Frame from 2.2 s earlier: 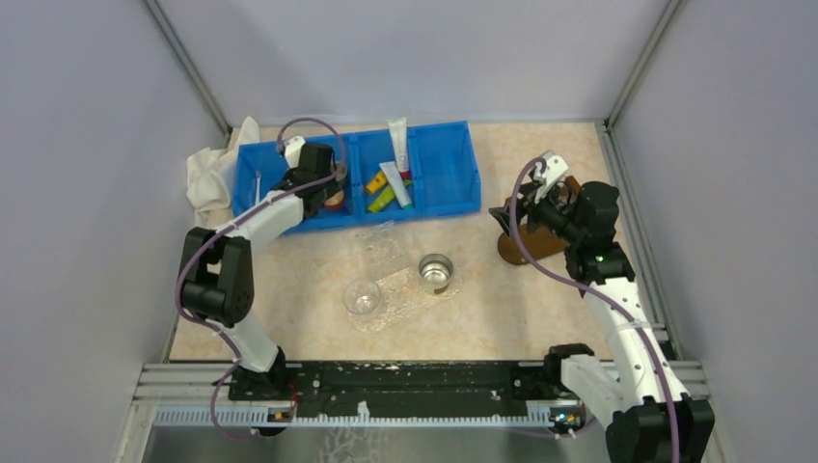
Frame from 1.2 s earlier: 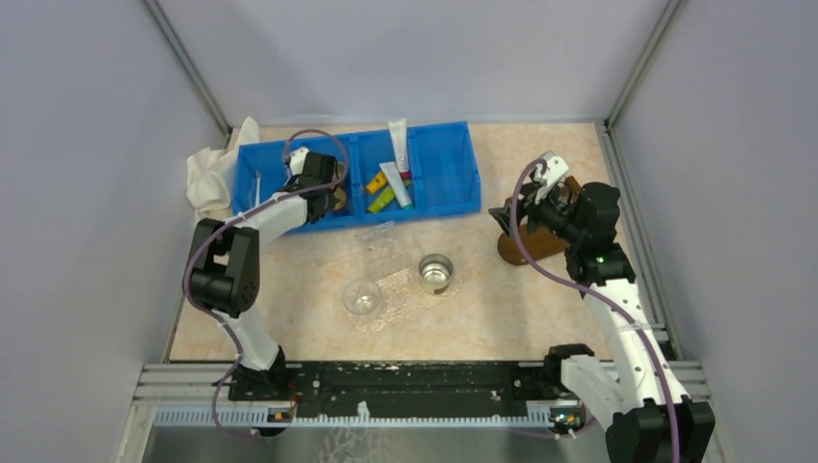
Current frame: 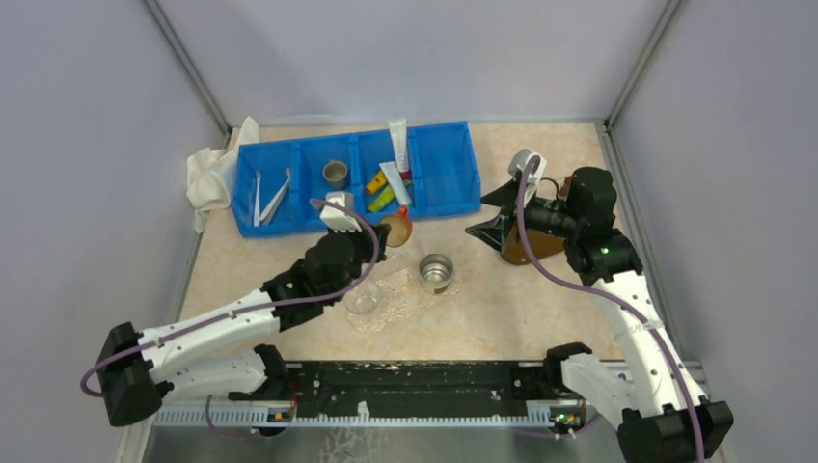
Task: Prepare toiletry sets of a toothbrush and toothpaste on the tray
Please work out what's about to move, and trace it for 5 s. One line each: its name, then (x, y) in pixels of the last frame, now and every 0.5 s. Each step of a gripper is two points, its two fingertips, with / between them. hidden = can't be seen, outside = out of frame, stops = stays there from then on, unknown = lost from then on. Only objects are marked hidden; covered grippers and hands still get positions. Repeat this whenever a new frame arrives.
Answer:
orange mug: (396, 229) (448, 221) (474, 213) (474, 215) (479, 215) (507, 208) (544, 201) (556, 210) (556, 223) (534, 233) (522, 238)
robot's left gripper: (387, 225)/(388, 225) (435, 219)/(436, 219) (463, 214)/(464, 214) (463, 217)/(464, 216) (450, 227)/(494, 223) (440, 244)/(487, 252) (428, 179)/(473, 186) (420, 133)/(461, 164) (391, 143)/(426, 176) (419, 174)/(441, 217) (426, 190)/(440, 236)
robot's right gripper: (466, 227)/(480, 199) (473, 226)/(494, 202) (479, 217)/(494, 203) (480, 216)/(486, 210) (488, 209)/(490, 208) (515, 199)/(516, 199) (553, 195)/(555, 194) (570, 197)/(572, 196) (569, 221)/(571, 220) (537, 229)/(538, 228) (527, 238)/(528, 237)

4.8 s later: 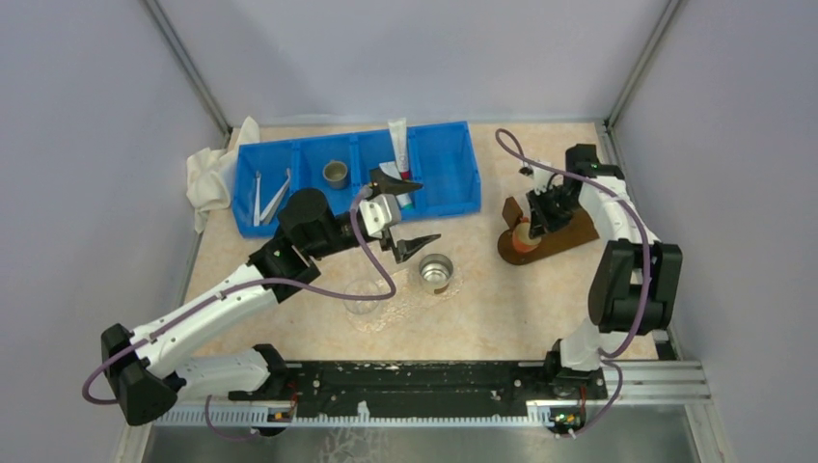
robot's left gripper: (424, 187)/(440, 232) (428, 194)/(441, 239) (428, 196)/(440, 241) (426, 202)/(436, 249) (414, 182)/(434, 224) (387, 163)/(413, 193) (366, 152)/(395, 172) (361, 150)/(390, 165) (359, 151)/(388, 165) (359, 151)/(388, 164) (337, 153)/(354, 155)
robot's right gripper: (531, 235)/(532, 234) (526, 237)/(527, 237) (525, 240)/(530, 238) (521, 240)/(535, 232) (521, 228)/(534, 219) (511, 226)/(523, 216) stops

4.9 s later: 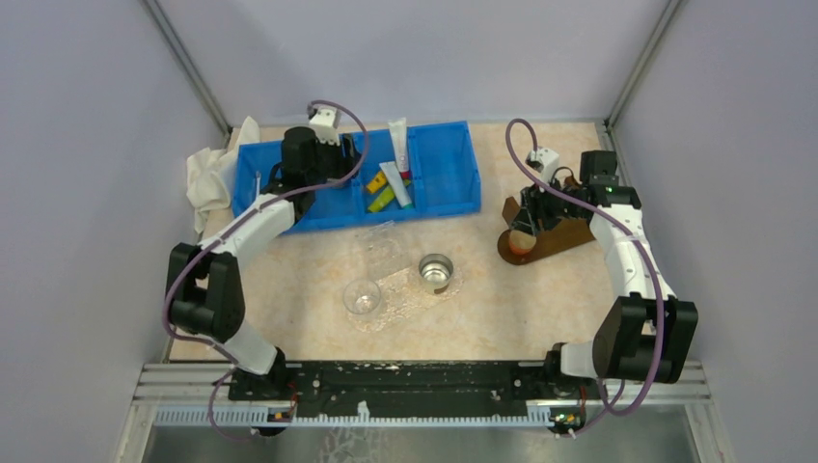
grey-green mug: (335, 174) (335, 174) (335, 174) (334, 176) (333, 174) (331, 168) (329, 161) (362, 170) (420, 225) (451, 254) (457, 263)
robot's left gripper: (341, 152)/(361, 155) (335, 162)/(343, 162) (340, 171)/(350, 171) (344, 176)/(349, 176) (345, 174)/(345, 174) (334, 170)/(334, 170) (328, 157)/(328, 157) (366, 171)/(366, 171) (412, 242)/(412, 242) (445, 271)/(445, 271) (454, 282)/(454, 282)
robot's right gripper: (510, 224)/(521, 215) (509, 226)/(521, 216) (509, 225)/(521, 215) (509, 225)/(521, 215) (509, 225)/(520, 215) (509, 225)/(520, 215) (507, 225)/(517, 215) (496, 233)/(503, 221) (490, 265)/(492, 236) (488, 272)/(488, 244) (485, 273)/(484, 249)

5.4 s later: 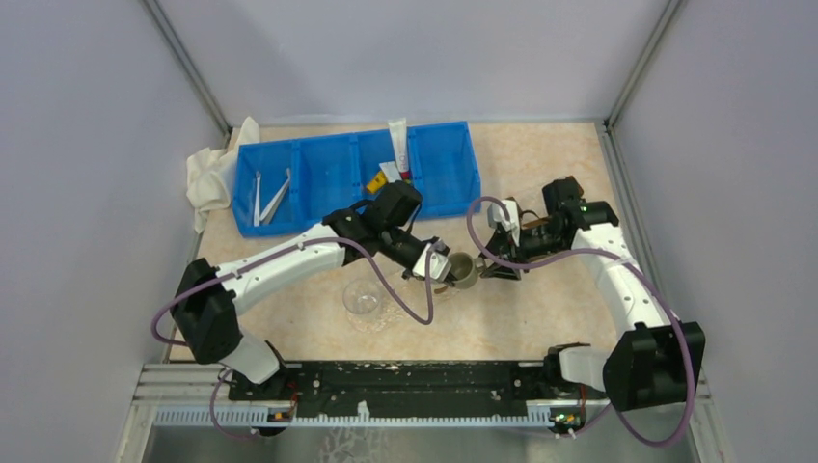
grey-green mug: (463, 270) (467, 261) (480, 243) (536, 213) (588, 210) (593, 215) (593, 216) (593, 219) (593, 219) hidden hidden
robot's left gripper: (456, 285)/(456, 285) (463, 275)/(456, 288) (426, 195)/(429, 231) (401, 175)/(410, 207) (389, 166)/(404, 200) (387, 165)/(402, 197) (386, 164)/(402, 198) (385, 166)/(401, 199) (384, 166)/(401, 197) (369, 154)/(387, 173) (382, 139)/(402, 140)
robot's right gripper: (479, 274)/(478, 258) (479, 267)/(478, 264) (493, 245)/(493, 243) (559, 211)/(561, 210) (599, 223)/(601, 222) (603, 222)/(606, 222) (596, 227)/(603, 227) (589, 232)/(608, 231) (592, 206)/(623, 200) (502, 206)/(517, 186) (488, 218)/(505, 199)

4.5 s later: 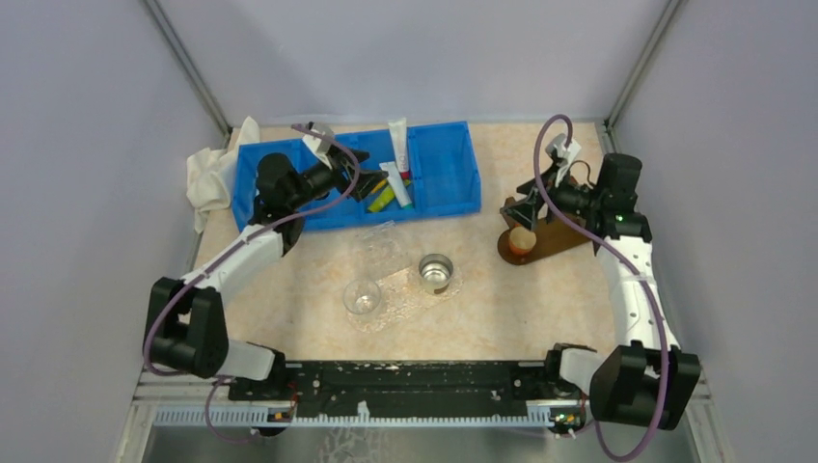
white toothpaste tube with teal cap: (396, 184) (396, 184) (396, 184) (396, 184) (396, 185) (393, 187) (387, 190) (381, 188) (379, 187) (378, 186) (387, 185)
robot's left gripper: (369, 154)/(387, 171) (385, 136)/(407, 136) (378, 154)/(392, 153) (378, 163)/(394, 162) (384, 171)/(398, 170) (396, 170)/(397, 170) (393, 170)/(393, 170) (387, 160)/(387, 160) (385, 154)/(385, 154) (387, 153)/(387, 153) (397, 156)/(397, 156)
robot's right gripper: (501, 208)/(516, 188) (489, 218)/(506, 198) (493, 215)/(512, 197) (494, 215)/(513, 197) (494, 215)/(513, 196) (494, 215)/(513, 196) (493, 215)/(513, 196) (489, 214)/(507, 195) (487, 215)/(503, 196) (485, 216)/(500, 197) (481, 220)/(495, 200)

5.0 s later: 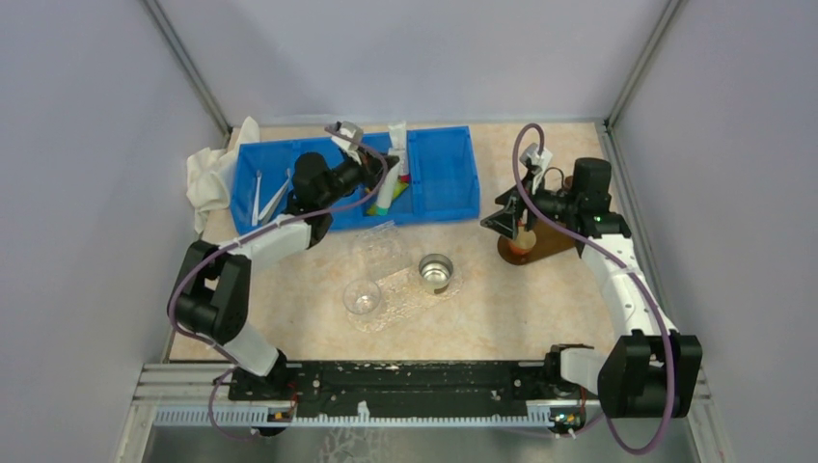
white toothpaste tube with teal cap: (387, 185) (409, 189) (451, 209) (469, 218) (482, 228) (482, 230) (490, 221) (492, 220) (492, 226) (492, 230) (511, 217)
robot's left gripper: (398, 157)/(398, 157) (418, 166)/(418, 166) (462, 188)/(462, 188) (481, 198)/(481, 198) (495, 207)/(495, 207) (462, 189)/(465, 223) (480, 213)/(475, 248) (492, 233)/(491, 240) (489, 241)/(488, 248) (436, 200)/(438, 236) (406, 174)/(422, 214)
robot's right gripper: (481, 221)/(494, 200) (476, 231)/(484, 210) (472, 230)/(478, 210) (471, 235)/(473, 214) (472, 224)/(472, 221) (474, 226)/(474, 223) (482, 217)/(483, 214) (483, 216)/(484, 213) (487, 219)/(487, 213) (489, 218)/(489, 216) (511, 187)/(512, 186)

